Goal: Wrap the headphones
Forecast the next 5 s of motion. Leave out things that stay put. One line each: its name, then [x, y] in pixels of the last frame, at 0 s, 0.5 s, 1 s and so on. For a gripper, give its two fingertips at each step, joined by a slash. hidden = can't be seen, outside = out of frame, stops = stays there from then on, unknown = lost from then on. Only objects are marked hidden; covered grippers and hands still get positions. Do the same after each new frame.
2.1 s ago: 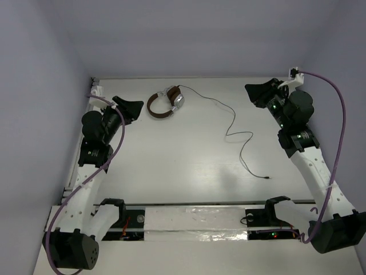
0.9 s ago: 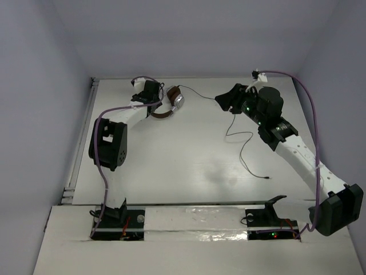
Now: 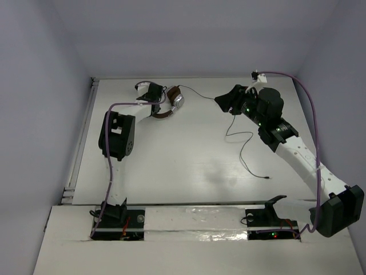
brown and silver headphones: [166, 102] [168, 87] [169, 72] [166, 69] [164, 61] [156, 45] [155, 59] [158, 89] [139, 83] [142, 81] [163, 87]
thin black headphone cable: [232, 126] [230, 129] [227, 132] [225, 130] [223, 125] [219, 117] [222, 114] [217, 118] [201, 121] [192, 127] [188, 139]
robot's left gripper: [149, 114]/[151, 112] [147, 108]/[149, 108] [144, 71]/[146, 70] [144, 67]/[146, 67] [147, 60]/[149, 60] [135, 41]/[137, 40] [135, 60]/[137, 59] [151, 106]/[151, 105] [139, 97]/[138, 96] [140, 97]/[140, 95] [140, 98]/[142, 97]
robot's right gripper: [215, 98]/[222, 98] [217, 100]/[217, 100] [212, 101]/[224, 98] [207, 119]/[216, 115] [205, 117]/[212, 113] [206, 125]/[211, 124] [204, 131]/[204, 131] [198, 124]/[198, 124] [203, 150]/[203, 150] [188, 149]/[188, 149] [173, 164]/[173, 164]

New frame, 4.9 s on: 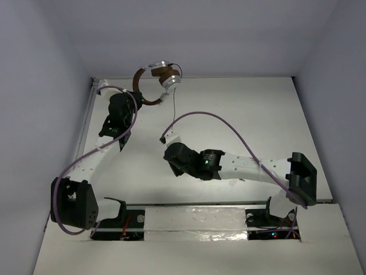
brown and silver headphones: [158, 82] [182, 108] [189, 127] [192, 130] [193, 129] [190, 118] [187, 106] [182, 95] [175, 86] [165, 73] [173, 95]
thin black headphone cable: [186, 137] [197, 146] [201, 139] [204, 137] [208, 134] [207, 130] [198, 125] [193, 120] [187, 113] [180, 105] [185, 118]
robot's left gripper: [138, 94]/[139, 92] [158, 110]/[160, 110] [166, 121]/[168, 121] [172, 122]/[173, 123] [175, 120]/[176, 120] [172, 111]/[173, 111] [169, 99]/[170, 99] [163, 88]/[164, 87] [154, 80]/[155, 79] [142, 77]/[143, 76] [141, 103]/[142, 102]
robot's right gripper: [172, 163]/[172, 163] [183, 142]/[183, 142] [205, 114]/[205, 114] [214, 106]/[214, 106] [223, 109]/[223, 109] [212, 116]/[212, 116] [195, 120]/[199, 119] [182, 132]/[188, 129] [178, 144]/[181, 142] [173, 158]/[173, 158] [172, 168]/[172, 168]

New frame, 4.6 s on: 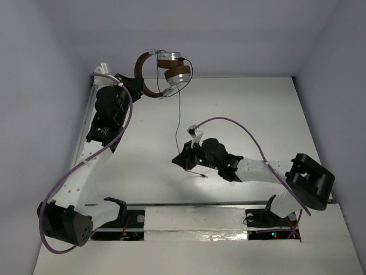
brown and silver headphones: [164, 73] [175, 98] [186, 124] [191, 136] [194, 141] [196, 146] [198, 143] [199, 141] [198, 130] [192, 115] [185, 105]
thin black headphone cable: [178, 105] [186, 120] [194, 135] [197, 143] [199, 146] [202, 150] [206, 146] [206, 143] [204, 134] [199, 123] [194, 115]
robot's left gripper: [140, 79]/[142, 78] [143, 104]/[144, 103] [163, 124]/[165, 123] [176, 132]/[177, 132] [174, 134]/[176, 134] [177, 133]/[179, 134] [181, 129]/[182, 130] [182, 125]/[184, 125] [179, 116]/[181, 116] [172, 105]/[174, 105] [163, 101]/[164, 101]
robot's right gripper: [172, 160]/[172, 160] [172, 166]/[172, 166] [184, 144]/[184, 144] [192, 133]/[192, 133] [204, 134]/[204, 134] [215, 130]/[216, 129] [225, 124]/[225, 124] [214, 124]/[214, 124] [201, 126]/[203, 125] [198, 131]/[198, 130] [196, 137]/[196, 137]

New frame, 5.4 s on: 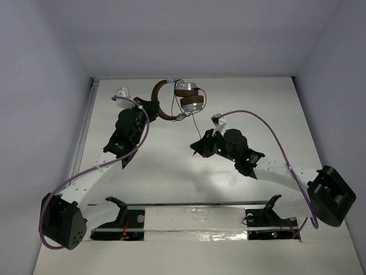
brown and silver headphones: [178, 100] [179, 105] [182, 116] [187, 119] [192, 120] [194, 119] [196, 119] [196, 119] [197, 119] [196, 119] [194, 117]
thin black headphone cable: [190, 109] [188, 115] [188, 121] [193, 122] [199, 122] [202, 120] [204, 120] [204, 120] [205, 121] [204, 121] [202, 118]
robot's left gripper: [155, 101]/[157, 100] [156, 109]/[157, 108] [160, 120]/[162, 119] [165, 123]/[167, 122] [169, 125]/[171, 125] [171, 122]/[173, 122] [173, 122]/[175, 121] [174, 122]/[176, 121] [175, 123]/[177, 122] [173, 121]/[174, 120] [172, 120]/[173, 119]
robot's right gripper: [190, 146]/[190, 146] [177, 155]/[177, 155] [170, 142]/[170, 142] [175, 129]/[175, 129] [176, 124]/[177, 124] [180, 123]/[181, 123] [185, 123]/[185, 123] [189, 117]/[189, 117] [189, 120]/[189, 120] [186, 120]/[186, 121] [183, 122]/[189, 125]

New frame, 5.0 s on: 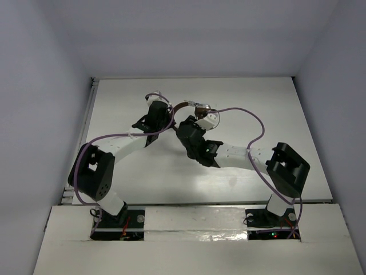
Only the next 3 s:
brown and silver headphones: [194, 117] [189, 107] [194, 106] [206, 114] [204, 121] stops
thin black headphone cable: [202, 118] [198, 108] [203, 108] [215, 117] [213, 123] stops
robot's left gripper: [171, 120]/[173, 119] [167, 108]/[168, 107] [167, 108]/[169, 107] [185, 115]/[186, 115] [184, 123]/[186, 122] [169, 117]/[187, 113] [147, 99]/[167, 92]
robot's right gripper: [182, 122]/[189, 126] [175, 128]/[185, 132] [196, 133]/[196, 133] [230, 134]/[230, 134] [228, 139]/[239, 142] [234, 133]/[249, 138] [271, 123]/[283, 131]

